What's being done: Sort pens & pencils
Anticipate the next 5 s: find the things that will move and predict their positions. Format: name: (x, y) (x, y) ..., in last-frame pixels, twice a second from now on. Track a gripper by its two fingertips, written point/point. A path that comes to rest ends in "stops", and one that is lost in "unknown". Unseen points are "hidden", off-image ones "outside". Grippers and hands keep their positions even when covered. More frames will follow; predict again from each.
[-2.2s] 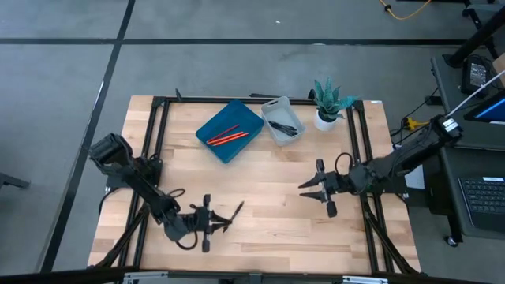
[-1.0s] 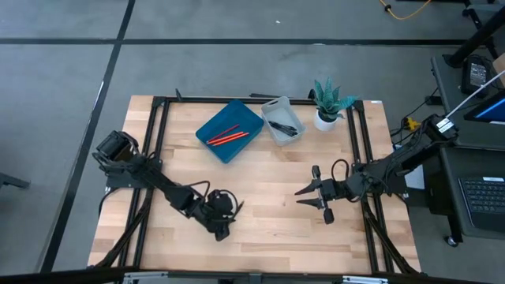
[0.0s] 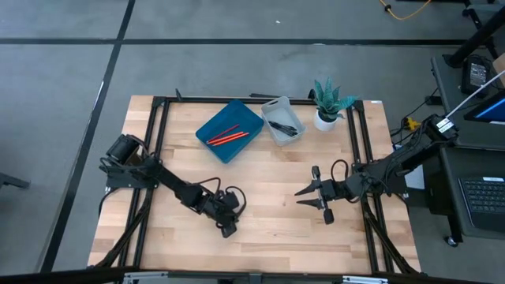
black pen: (234, 217) (235, 219) (237, 220) (238, 222) (234, 196) (235, 181) (234, 178) (234, 178) hidden hidden hidden
robot's left gripper: (233, 217)/(234, 222) (233, 219)/(235, 224) (232, 221)/(234, 224) (233, 224)/(233, 225) (236, 216)/(236, 216) (224, 199)/(224, 199) (226, 199)/(227, 202) (235, 188)/(236, 194) (231, 177)/(233, 183) (230, 181)/(233, 187) (230, 183)/(231, 184)

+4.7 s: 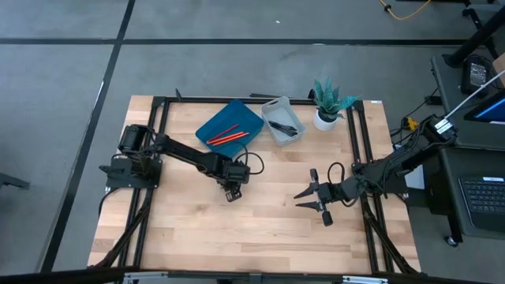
black pen: hidden hidden (243, 183) (245, 174) (250, 172) (256, 170) stops
robot's left gripper: (230, 182)/(232, 186) (231, 184)/(232, 185) (241, 183)/(241, 184) (244, 173)/(244, 175) (250, 169)/(250, 170) (263, 168)/(263, 169) (264, 169)/(264, 170) (264, 171)/(263, 172) (264, 170)/(264, 171) (263, 173)/(263, 174) (263, 174)/(263, 175)
robot's right gripper: (296, 206)/(294, 199) (296, 206)/(294, 199) (296, 206)/(294, 199) (295, 205)/(294, 198) (288, 192)/(287, 185) (270, 178)/(270, 171) (268, 175)/(268, 169) (268, 172)/(268, 165) (265, 174)/(264, 167) (256, 178)/(255, 172) (260, 179)/(259, 173)

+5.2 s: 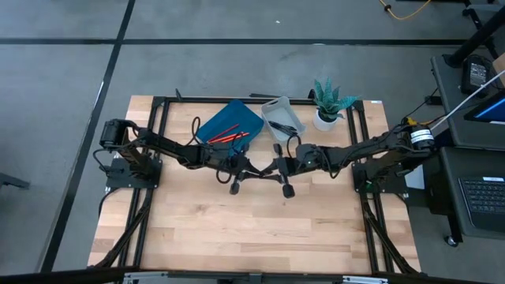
black pen: (257, 174) (258, 174) (272, 164) (280, 143) (286, 124) (288, 123) (287, 124) (285, 126) stops
robot's left gripper: (263, 175)/(262, 176) (263, 172)/(262, 176) (257, 160)/(257, 167) (253, 158)/(252, 164) (253, 154)/(252, 160) (253, 152)/(252, 158) (253, 152)/(252, 158) (253, 152)/(252, 158) (252, 153)/(251, 159) (252, 153)/(251, 159) (251, 147)/(251, 153)
robot's right gripper: (260, 178)/(259, 174) (260, 175)/(260, 173) (267, 167)/(266, 165) (274, 142)/(274, 140) (280, 120)/(281, 118) (286, 116)/(286, 115) (284, 118)/(285, 116) (285, 119)/(286, 118) (286, 128)/(286, 127) stops

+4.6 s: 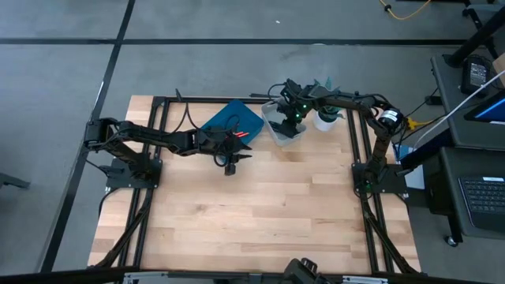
robot's left gripper: (252, 151)/(252, 157) (250, 147)/(251, 153) (226, 142)/(226, 148) (198, 154)/(197, 160) (198, 157)/(197, 164) (200, 160)/(200, 167) (201, 166)/(200, 172) (200, 169)/(199, 175) (200, 171)/(199, 178) (201, 156)/(201, 162) (201, 149)/(202, 155)
robot's right gripper: (283, 129)/(285, 126) (283, 128)/(285, 123) (284, 125)/(286, 119) (311, 144)/(311, 135) (326, 157)/(325, 148) (320, 166)/(320, 157) (322, 176)/(321, 167) (320, 178)/(319, 170) (318, 177)/(318, 169) (317, 166)/(319, 158) (316, 160)/(319, 153)

